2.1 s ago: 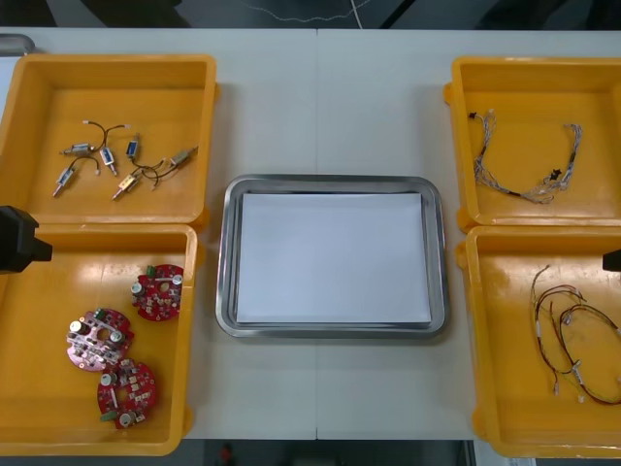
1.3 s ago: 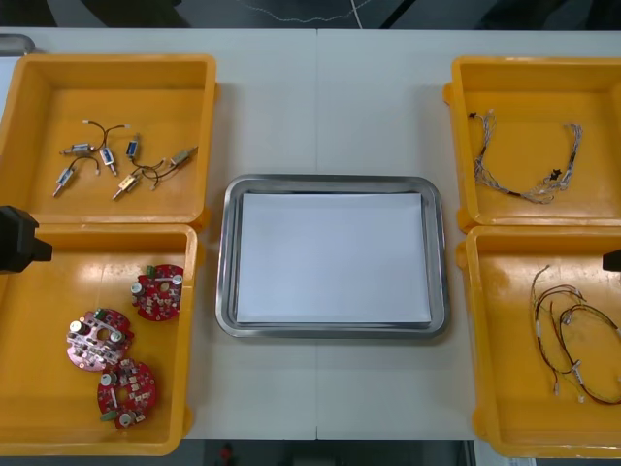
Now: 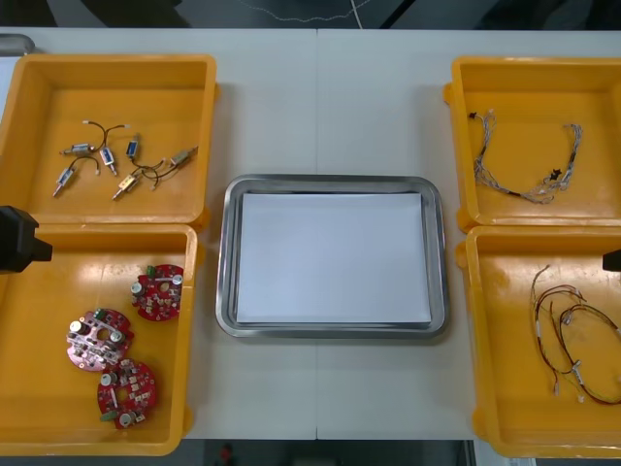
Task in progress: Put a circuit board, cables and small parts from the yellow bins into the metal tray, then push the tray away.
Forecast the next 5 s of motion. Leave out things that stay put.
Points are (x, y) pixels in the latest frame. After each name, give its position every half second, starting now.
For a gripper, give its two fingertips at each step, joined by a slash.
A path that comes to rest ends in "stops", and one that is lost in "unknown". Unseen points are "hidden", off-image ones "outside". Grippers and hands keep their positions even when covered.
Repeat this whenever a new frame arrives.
robot's left gripper: (46, 256)/(7, 260) (46, 256)/(7, 260) (46, 256)/(7, 260) (46, 260)/(6, 264) (44, 266)/(4, 271) (49, 279)/(16, 272) (66, 300)/(35, 291) (82, 312)/(54, 303) (86, 322)/(59, 313) (91, 329)/(64, 320) (89, 329)/(65, 321)
robot's right gripper: (604, 265)/outside (604, 265)/outside (604, 265)/outside (604, 265)/outside (608, 284)/outside outside outside outside (611, 348)/outside (607, 353)/outside (619, 354)/(619, 354)

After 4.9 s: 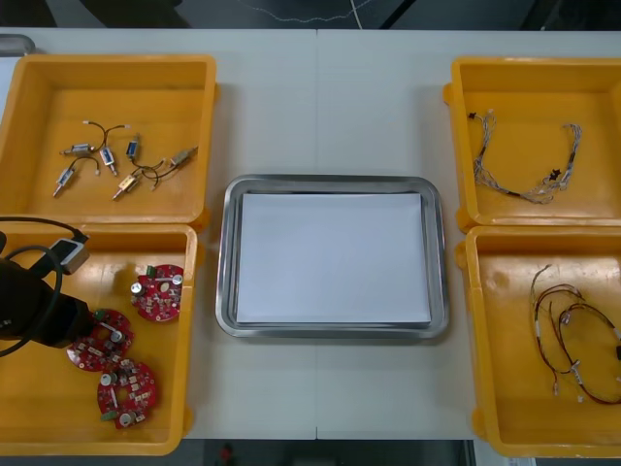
red round circuit board: (99, 340) (94, 341) (104, 329) (117, 314) (130, 299) (196, 286) (262, 273) (271, 282) stops
red, black and yellow cable: (600, 329) (606, 315) (609, 296) (610, 275) (611, 253) (594, 253) (576, 253) (573, 255) (573, 255) (569, 256) (539, 259)
robot's left gripper: (90, 330)/(64, 320) (81, 330)/(72, 327) (71, 325)/(63, 322) (66, 299)/(57, 293) (118, 284)/(109, 278) (199, 276)/(191, 269) (250, 260)/(241, 255) (261, 270)/(253, 265) (262, 274)/(254, 269) (273, 278)/(246, 264) (256, 244)/(225, 233)
robot's right gripper: (618, 353)/outside outside outside outside outside (619, 259)/outside (612, 261)/(613, 261) (609, 263)/(610, 263) (609, 263)/(610, 262) (609, 263)/(610, 263) (569, 256)/(570, 256)

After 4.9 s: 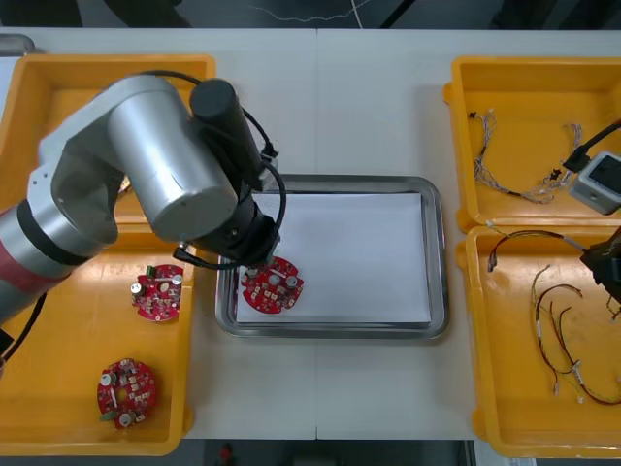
red, black and yellow cable: (553, 258) (480, 262) (435, 278) (402, 283) (380, 286) (371, 292) stops
small metal solenoid with wire: (70, 175) (70, 175) (70, 175) (70, 175) (70, 175) (70, 175) (70, 175) (70, 175) (70, 175) (72, 170) (75, 161)
robot's left gripper: (262, 255)/(233, 243) (210, 212)/(176, 205) (137, 191)/(107, 180) (94, 183)/(65, 174) (80, 179)/(53, 169) (83, 169)/(56, 160) (75, 178)/(53, 163) (74, 184)/(52, 170) (79, 190)/(57, 176) (82, 187)/(69, 179) (82, 184)/(75, 179)
robot's right gripper: (584, 259)/(584, 259) (498, 251)/(499, 250) (434, 265)/(434, 264) (408, 269)/(408, 268) (381, 272)/(381, 272) (372, 286)/(372, 285) (373, 295)/(372, 286) (372, 306)/(371, 275) (371, 302)/(369, 270) (401, 282)/(401, 248) (412, 245)/(420, 210)

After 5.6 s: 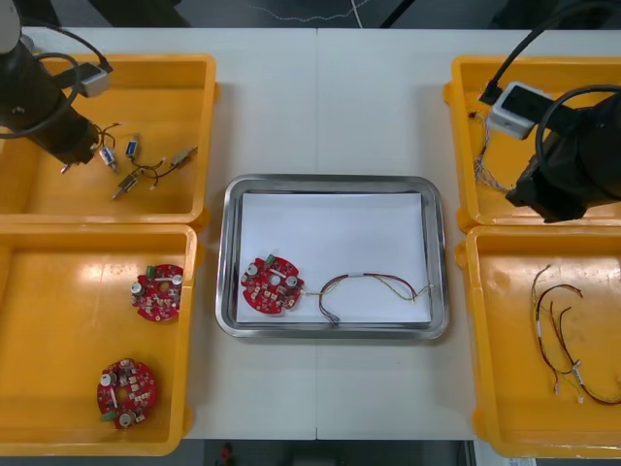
small metal solenoid with wire: (80, 150) (111, 143) (191, 152) (228, 190) (250, 204) (261, 209) stops
robot's left gripper: (90, 161)/(82, 156) (123, 152)/(113, 148) (197, 157)/(186, 157) (236, 198)/(225, 196) (257, 210)/(247, 208) (268, 214)/(258, 212) (280, 214)/(251, 210) (282, 203)/(251, 200) (217, 161)/(182, 163) (133, 125)/(99, 136) (90, 132)/(59, 147)
robot's right gripper: (511, 198)/(533, 168) (579, 178)/(612, 157) (613, 169)/outside (605, 162)/outside (602, 131)/outside (579, 132)/(610, 140) (566, 135)/(596, 146) (569, 145)/(598, 156) (556, 163)/(583, 175) (557, 172)/(573, 180) (566, 176)/(567, 177)

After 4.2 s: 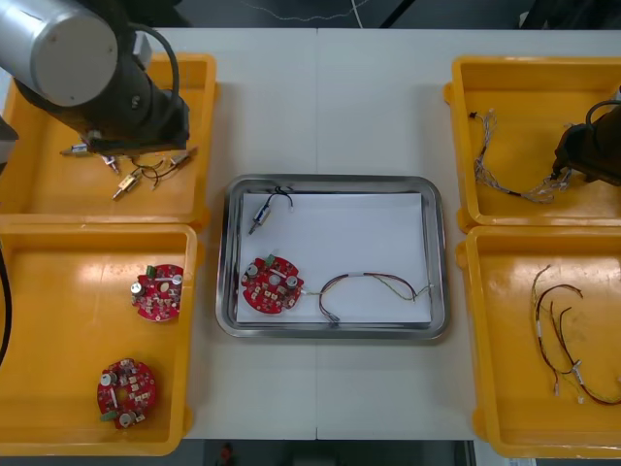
grey wire bundle: (569, 159) (569, 160) (583, 156) (602, 140) (570, 112) (507, 121) (443, 159) (379, 196) (355, 217) (359, 227) (359, 227)
small metal solenoid with wire: (82, 146) (82, 146) (82, 146) (82, 146) (82, 146) (81, 146) (78, 148) (76, 149) (73, 150) (71, 151) (53, 141)
robot's left gripper: (181, 146)/(146, 150) (108, 125)/(76, 138) (83, 135)/(53, 152) (67, 130)/(45, 152) (62, 128)/(44, 151) (84, 134)/(66, 156) (94, 147)/(74, 167) (89, 148)/(77, 161) (86, 151)/(80, 158) (80, 157)/(73, 164) (66, 148)/(55, 152)
robot's right gripper: (555, 169)/(582, 180) (562, 176)/(562, 176) (586, 170)/(586, 170) (608, 154)/(609, 155) (584, 106)/(584, 106) (481, 130)/(481, 130) (425, 176)/(425, 175) (364, 202)/(364, 201) (367, 213)/(367, 212) (370, 228)/(370, 223) (374, 243)/(370, 213)

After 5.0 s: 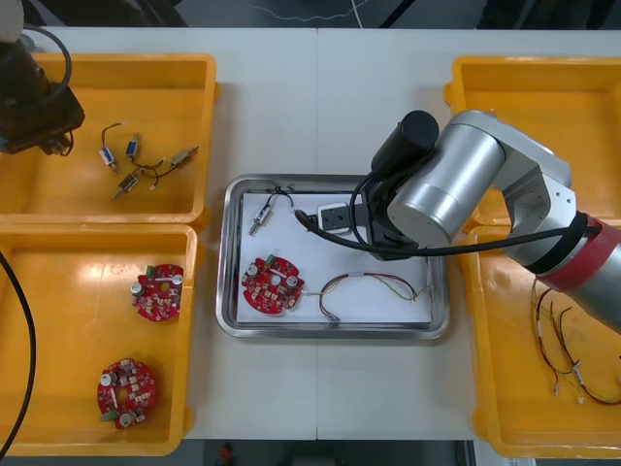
small metal solenoid with wire: (53, 141) (92, 127) (131, 114) (180, 140) (246, 180) (262, 199) (278, 218) (282, 225) (282, 228) stops
robot's left gripper: (66, 148)/(55, 152) (99, 115)/(87, 119) (146, 118)/(134, 120) (179, 143)/(167, 143) (249, 188)/(238, 187) (289, 212)/(279, 210) (295, 223)/(285, 221) (292, 226)/(282, 225) (300, 228)/(271, 224) (297, 228)/(266, 223) (249, 192)/(214, 191)
robot's right gripper: (374, 243)/(370, 213) (409, 224)/(409, 192) (463, 172)/(474, 140) (513, 173)/(540, 156) (579, 197)/(613, 192) (619, 236)/outside outside outside outside outside (587, 251)/outside

